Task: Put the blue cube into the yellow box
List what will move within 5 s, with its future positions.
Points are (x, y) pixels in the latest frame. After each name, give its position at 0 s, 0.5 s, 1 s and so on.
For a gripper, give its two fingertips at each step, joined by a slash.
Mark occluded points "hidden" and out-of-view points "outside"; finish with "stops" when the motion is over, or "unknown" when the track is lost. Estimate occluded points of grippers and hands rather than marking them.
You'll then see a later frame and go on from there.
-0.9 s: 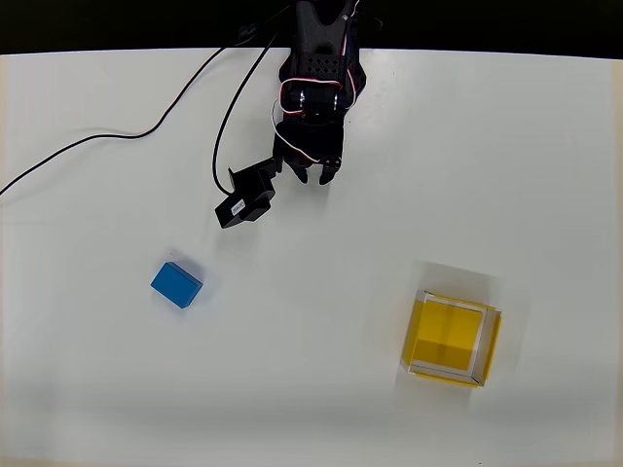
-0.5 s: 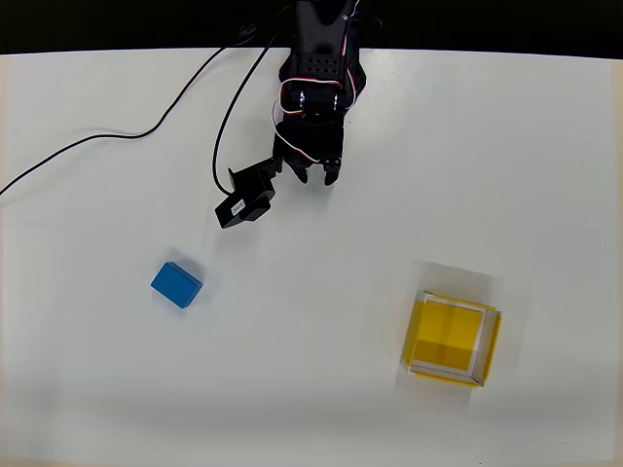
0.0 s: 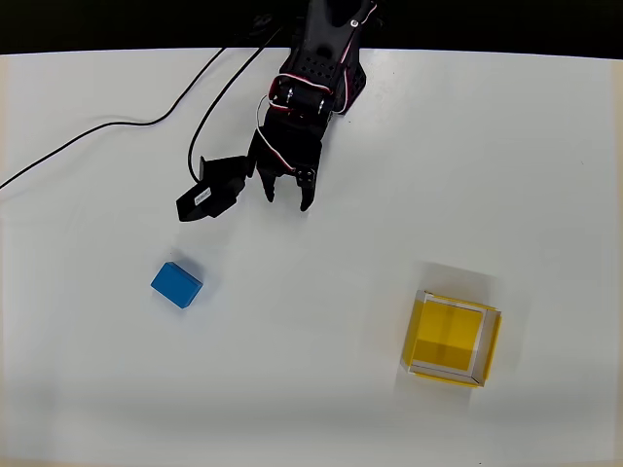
blue cube: (176, 285) (176, 285) (176, 285) (176, 285) (176, 285) (176, 285) (169, 284) (173, 279) (211, 300) (296, 329) (406, 343)
gripper: (273, 201)/(297, 208) (210, 210)/(255, 244) (157, 236)/(206, 282) (140, 254)/(188, 300) (140, 271)/(186, 316) (152, 274)/(193, 315) (152, 275)/(181, 303) (150, 272)/(178, 298) (183, 300)/(219, 321) (263, 347)/(310, 353) (381, 360)/(427, 348)

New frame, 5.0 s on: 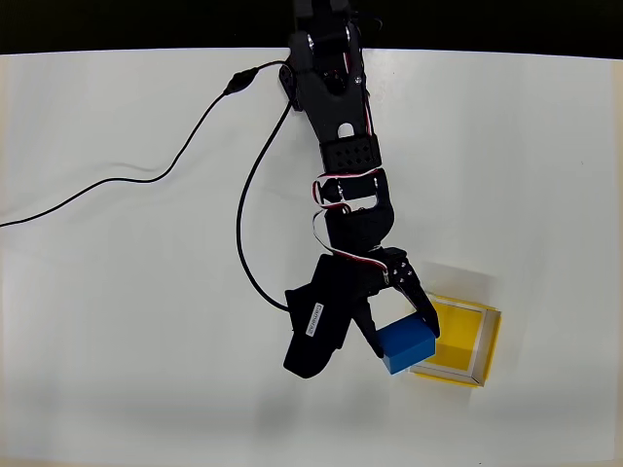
blue cube: (406, 343) (442, 360) (449, 359) (456, 357) (462, 355) stops
gripper: (381, 360)/(427, 348) (424, 382)/(467, 366) (426, 374)/(468, 360) (423, 361)/(471, 348) (386, 380)/(417, 374) (308, 349)/(323, 350) (311, 268)/(314, 268) (303, 229)/(303, 229) (305, 189)/(305, 189) (306, 180)/(306, 180) (306, 180)/(306, 180)

